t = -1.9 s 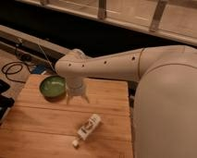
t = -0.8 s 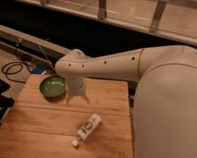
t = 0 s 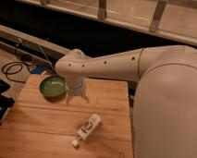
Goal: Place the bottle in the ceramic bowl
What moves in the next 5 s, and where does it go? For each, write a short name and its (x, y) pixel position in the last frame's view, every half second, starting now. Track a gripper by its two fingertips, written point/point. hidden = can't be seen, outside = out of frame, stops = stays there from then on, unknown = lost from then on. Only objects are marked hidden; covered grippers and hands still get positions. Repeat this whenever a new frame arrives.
clear plastic bottle with white cap: (87, 129) (87, 129) (87, 129) (87, 129) (87, 129) (87, 129) (87, 129) (85, 131) (89, 132) (87, 123) (79, 113)
robot's right gripper: (70, 104)/(89, 102) (75, 106)/(94, 106) (90, 116)/(108, 120) (92, 118)/(109, 122) (85, 119)/(103, 122) (85, 120)/(103, 124) (84, 123)/(101, 126) (86, 125)/(99, 127) (92, 124)/(94, 124) (90, 115)/(91, 115) (79, 98)/(80, 98)

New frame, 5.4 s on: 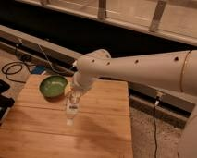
clear plastic bottle with white cap: (73, 105) (71, 103) (57, 96) (43, 88) (42, 84) (48, 83) (49, 80) (49, 78) (50, 78) (51, 77) (49, 76)
robot's right gripper: (75, 95)/(76, 95) (74, 94)/(75, 94) (57, 88)/(58, 87) (40, 80)/(42, 80) (38, 78)/(40, 78) (49, 76)/(50, 76) (52, 75)/(54, 75) (50, 72)/(51, 72) (53, 72)/(54, 72) (50, 69)/(52, 69) (48, 70)/(49, 70)

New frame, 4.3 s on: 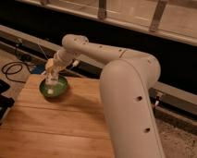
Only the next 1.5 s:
robot's right gripper: (54, 71)/(55, 71) (47, 68)/(48, 69) (52, 73)/(53, 73) (52, 75)/(56, 75)

